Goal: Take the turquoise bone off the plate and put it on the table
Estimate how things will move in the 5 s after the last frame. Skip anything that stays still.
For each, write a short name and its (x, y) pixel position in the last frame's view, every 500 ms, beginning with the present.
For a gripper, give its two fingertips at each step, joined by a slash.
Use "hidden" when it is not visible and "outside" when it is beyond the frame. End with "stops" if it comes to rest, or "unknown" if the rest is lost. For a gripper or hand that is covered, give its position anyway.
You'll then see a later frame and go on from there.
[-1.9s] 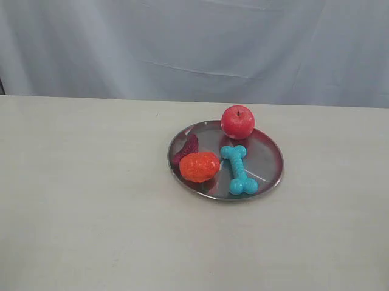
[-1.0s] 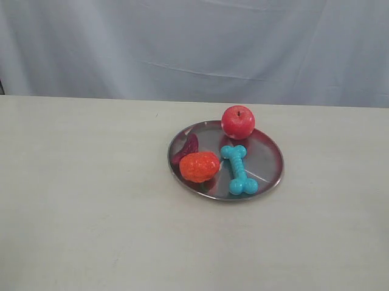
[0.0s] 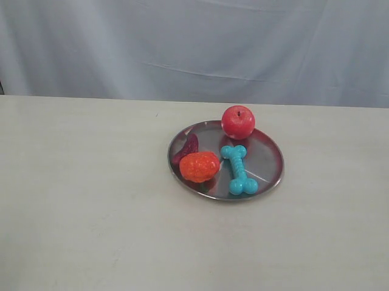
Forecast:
turquoise toy bone: (239, 170) (239, 170) (239, 170) (239, 170) (239, 171) (240, 171) (239, 163) (242, 124) (286, 71) (311, 64) (309, 123)
robot's right gripper: outside outside outside (235, 99)/(249, 94) (220, 146)/(245, 136) (227, 168)/(249, 162) (230, 171)/(244, 167) (225, 114)/(241, 111) (253, 30)/(275, 25) (306, 65)/(329, 57) (328, 139)/(348, 137)

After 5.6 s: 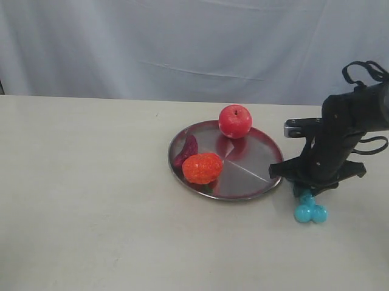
robot's right gripper: (297, 191)/(313, 191) (290, 192)/(318, 192) outside outside outside outside outside outside outside outside outside

